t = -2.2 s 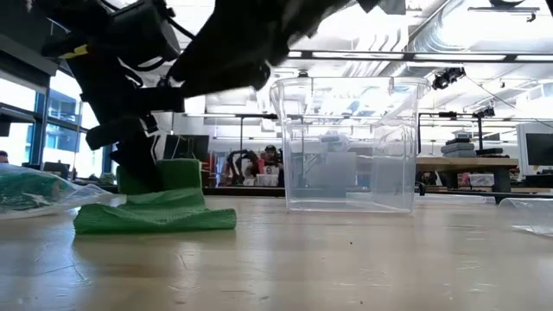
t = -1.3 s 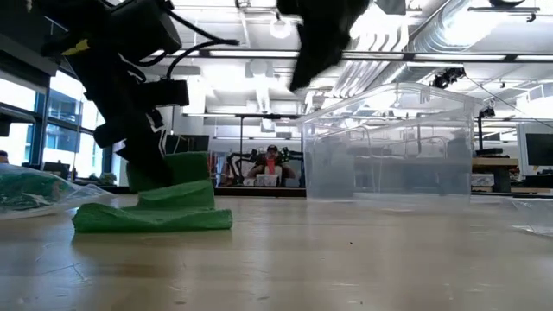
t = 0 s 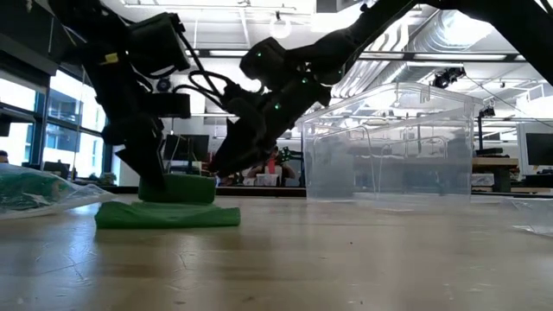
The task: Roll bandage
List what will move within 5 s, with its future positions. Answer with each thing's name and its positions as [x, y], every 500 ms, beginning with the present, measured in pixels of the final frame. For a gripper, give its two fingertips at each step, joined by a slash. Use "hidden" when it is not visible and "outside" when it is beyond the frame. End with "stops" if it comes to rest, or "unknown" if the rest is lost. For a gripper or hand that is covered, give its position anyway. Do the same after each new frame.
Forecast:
green bandage roll: [170, 205] [171, 206] [172, 206] [173, 206] [170, 205] [160, 203] [153, 204] [139, 210] [122, 202] [125, 173] [137, 206]
robot's left gripper: [167, 184]/[166, 189] [162, 156]/[165, 155] [162, 158]/[168, 159] [171, 176]/[176, 178] [163, 190]/[157, 195] [147, 173]/[142, 181] [165, 178]/[155, 169] [125, 241]/[97, 227] [108, 214]/[67, 182] [100, 115]/[50, 46] [111, 135]/[90, 97]
robot's right gripper: [212, 170]/[220, 176] [184, 163]/[188, 166] [192, 177]/[192, 177] [207, 162]/[207, 162] [198, 166]/[198, 166] [187, 179]/[187, 179] [198, 173]/[198, 173] [193, 170]/[193, 170] [162, 183]/[162, 183] [162, 185]/[162, 185] [160, 180]/[160, 180]

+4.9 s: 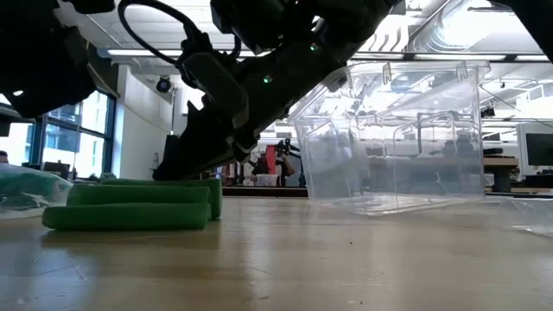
green bandage roll: [137, 205] [138, 212] [141, 206] [130, 210] [146, 214] [154, 217] [125, 198] [117, 143] [117, 129] [111, 146] [103, 171]
clear plastic bin: [391, 137] [391, 137] [391, 137] [391, 137] [391, 137] [396, 137] [414, 134] [414, 133] [415, 134] [432, 135] [457, 137]
robot's left gripper: [88, 108]/[51, 47] [87, 257]/[68, 251] [109, 176]/[94, 176] [28, 254]/outside [129, 153]/[126, 150] [139, 261]/[136, 264] [92, 177]/[91, 178] outside outside outside outside
robot's right gripper: [160, 180]/[160, 180] [161, 181]/[161, 181] [162, 181]/[162, 181] [164, 183]/[164, 183] [165, 185]/[165, 185] [167, 187]/[167, 187] [183, 174]/[183, 174] [207, 80]/[207, 80] [209, 69]/[209, 74] [336, 154]/[332, 148] [229, 66]/[224, 84]

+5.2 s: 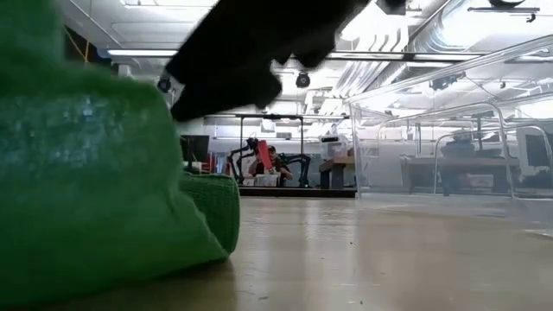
green bandage roll: [99, 181] [86, 190] [94, 216] [107, 218] [107, 223] [126, 213] [139, 206] [132, 211] [125, 214] stops
robot's left gripper: outside outside outside outside outside [80, 254]/outside [103, 109]/[91, 114] [80, 217]/[73, 217] [132, 128]/[132, 128] [36, 183]/[36, 183] [87, 229]/[84, 229]
robot's right gripper: [174, 73]/[172, 113] [102, 226]/[118, 221] [166, 198]/[169, 199] [181, 197]/[184, 198] [176, 196]/[180, 197] [174, 196]/[178, 197] [174, 196]/[178, 197] [181, 202]/[184, 203] stops

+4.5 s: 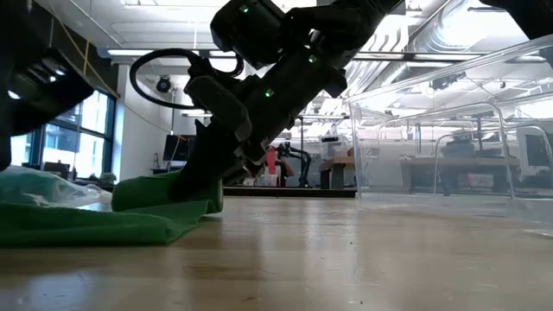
robot's left gripper: [36, 183]/[36, 183] [87, 229]/[84, 229] [90, 210]/[89, 209] [113, 205]/[109, 204] [123, 215]/[121, 215] [106, 203]/[106, 203] [24, 162]/[24, 162] [37, 242]/[37, 242] [122, 263]/[116, 266] [122, 181]/[88, 165] [106, 231]/[104, 232]

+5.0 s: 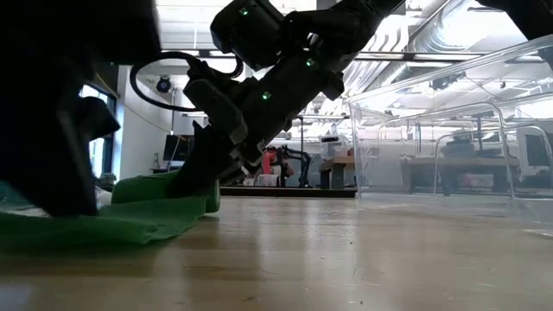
green bandage roll: [117, 218] [112, 219] [112, 219] [112, 217] [113, 215] [114, 216] [116, 216] [117, 214] [112, 214] [99, 216] [89, 213]
robot's left gripper: [106, 231]/[104, 232] outside outside [58, 201]/[58, 201] outside [25, 206]/[22, 205] [50, 268]/[10, 286] outside outside outside outside
robot's right gripper: [175, 195]/[179, 196] [176, 195]/[180, 196] [177, 195]/[181, 196] [165, 192]/[177, 189] [156, 175]/[170, 182] [159, 172]/[175, 180] [159, 174]/[175, 182] [159, 174]/[175, 182] [163, 159]/[181, 169] [145, 148]/[163, 165] [112, 162]/[141, 183]

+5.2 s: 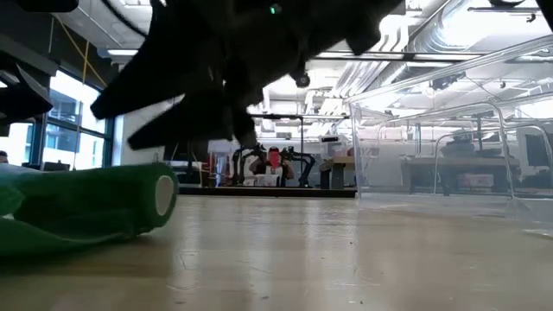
green bandage roll: [85, 212] [92, 215] [91, 216] [54, 213] [93, 212] [92, 213] [88, 215] [90, 215] [94, 214] [96, 211] [97, 210]
robot's right gripper: [101, 115]/[132, 142] [153, 169]/[182, 180] [151, 145]/[179, 159] [62, 118]/[105, 158] [119, 170]/[154, 190] [120, 123]/[151, 147] [103, 170]/[140, 184] [59, 158]/[110, 183] [109, 210]/[127, 210] [127, 208]/[140, 210] [112, 199]/[137, 214]

